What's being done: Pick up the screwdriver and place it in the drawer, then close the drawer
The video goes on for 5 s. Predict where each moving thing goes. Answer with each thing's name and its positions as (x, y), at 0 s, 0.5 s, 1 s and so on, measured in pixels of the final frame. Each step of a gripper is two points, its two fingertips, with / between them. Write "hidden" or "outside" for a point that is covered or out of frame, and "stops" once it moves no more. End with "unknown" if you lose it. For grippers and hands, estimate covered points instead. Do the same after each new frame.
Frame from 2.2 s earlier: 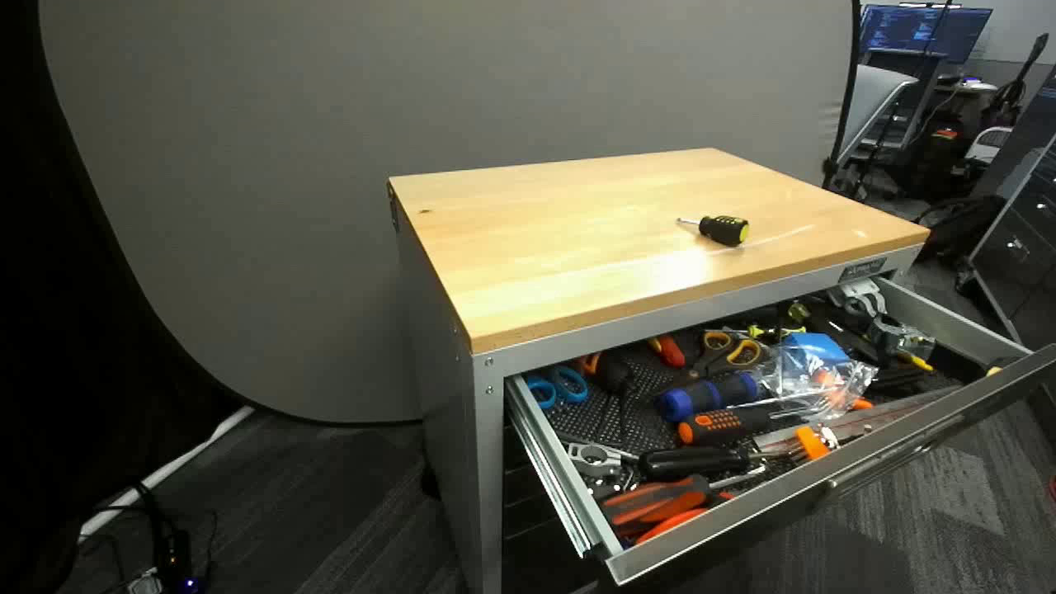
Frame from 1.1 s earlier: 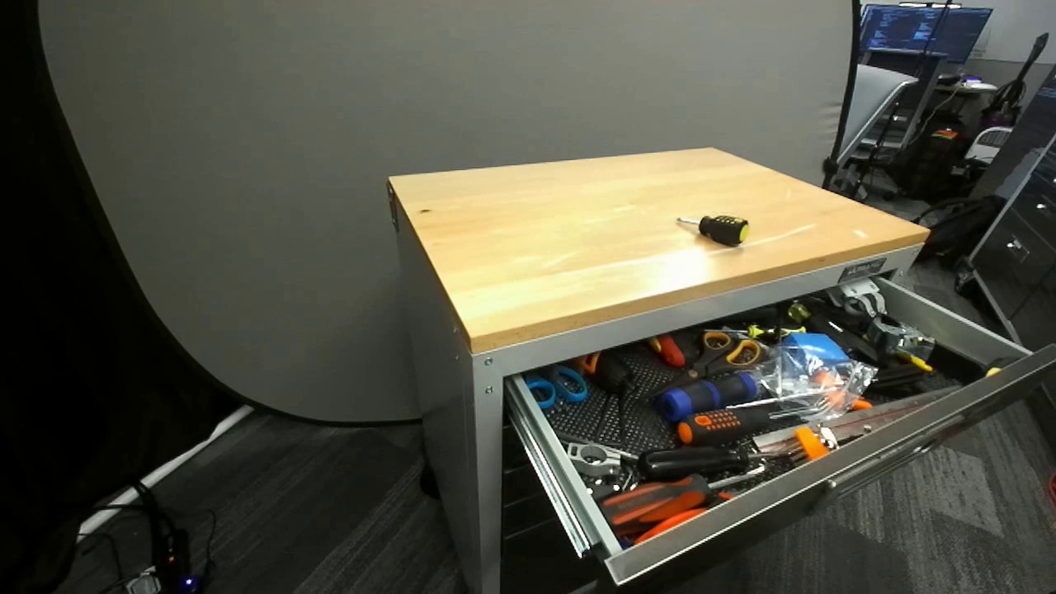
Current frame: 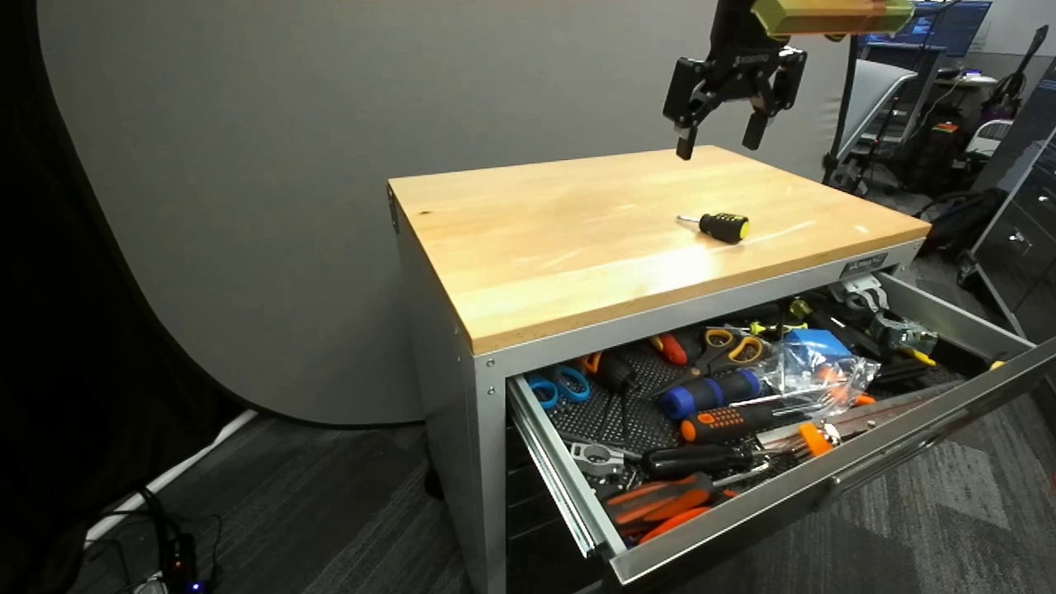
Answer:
stubby black and yellow screwdriver: (718, 229) (718, 229) (718, 229) (719, 229) (735, 220) (793, 201) (888, 199) (933, 253) (902, 289) (870, 325) (851, 346)
gripper: (750, 151)/(689, 160) (754, 177)/(696, 189) (765, 203)/(707, 217) (758, 230)/(719, 241) (756, 235)/(725, 242) (822, 200)/(786, 206) (924, 203)/(880, 212) (977, 264)/(926, 274) (942, 290)/(891, 294) (961, 296)/(868, 303) (1009, 300)/(910, 309)

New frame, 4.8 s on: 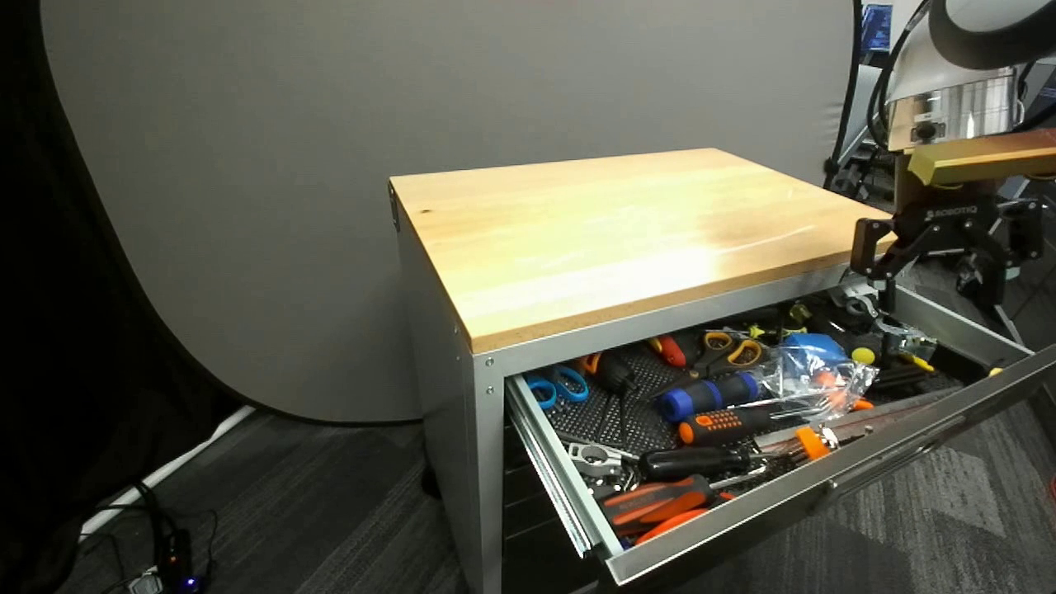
stubby black and yellow screwdriver: (851, 346) (851, 346) (851, 346) (851, 346) (850, 346) (839, 339) (808, 320) (787, 307) hidden hidden hidden
metal tool drawer: (772, 417) (772, 417) (772, 417) (772, 417) (771, 417) (762, 410) (739, 390) (716, 370) (703, 358) stops
gripper: (987, 304)/(891, 312) (1036, 304)/(944, 311) outside/(991, 347) outside/(1016, 401) (1054, 432)/(1006, 432) (993, 415)/(992, 415) (938, 385)/(937, 385) (883, 356)/(881, 356) (836, 348)/(834, 348) (814, 355)/(813, 355) (800, 321)/(797, 321)

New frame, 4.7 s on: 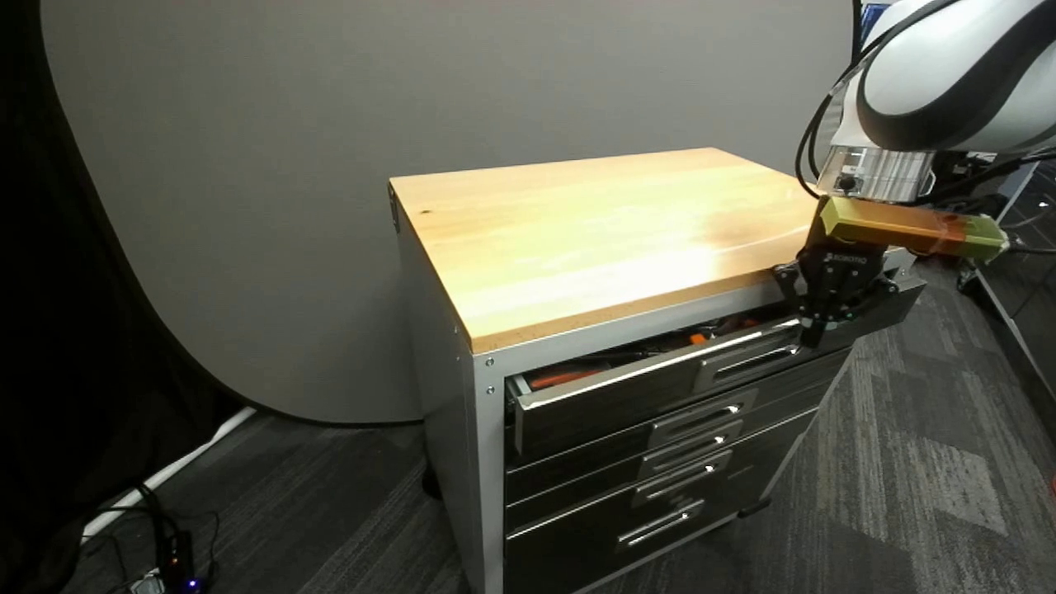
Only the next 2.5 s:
gripper: (809, 348)/(807, 348) (795, 306)/(793, 306) (850, 341)/(848, 341) (856, 367)/(854, 368) (828, 317)/(824, 318) (818, 233)/(785, 240)

